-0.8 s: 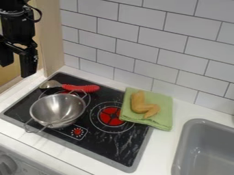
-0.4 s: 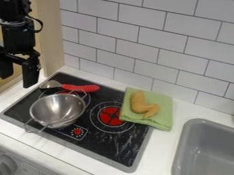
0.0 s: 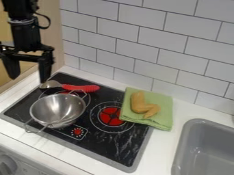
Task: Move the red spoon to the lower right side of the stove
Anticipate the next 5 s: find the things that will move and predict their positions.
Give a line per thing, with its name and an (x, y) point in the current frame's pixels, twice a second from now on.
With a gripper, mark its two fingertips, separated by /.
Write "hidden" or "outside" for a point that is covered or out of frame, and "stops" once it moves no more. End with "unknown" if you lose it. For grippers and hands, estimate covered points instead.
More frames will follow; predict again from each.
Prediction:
red-handled spoon: (71, 87) (71, 87) (71, 87) (71, 87) (71, 87) (71, 87) (71, 87) (73, 85) (78, 75) (95, 66) (110, 79)
black robot gripper: (14, 79)/(44, 82) (28, 80)/(52, 78) (42, 81)/(61, 74) (54, 81)/(69, 69) (57, 87)/(71, 74) (57, 92)/(72, 81) (61, 92)/(69, 84) (65, 90)/(69, 83) (69, 79)/(74, 74) (85, 69)/(93, 64) (101, 80)/(112, 76)

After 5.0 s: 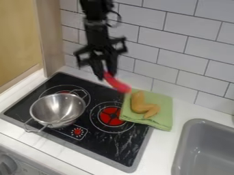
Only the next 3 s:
red-handled spoon: (110, 79) (128, 116) (136, 142) (131, 151) (128, 156) stops
black robot gripper: (101, 80)/(112, 76) (116, 116)/(130, 112) (124, 142)/(140, 138) (120, 154)/(137, 149) (109, 161)/(137, 154) (107, 130)/(142, 128) (101, 101)/(136, 111)

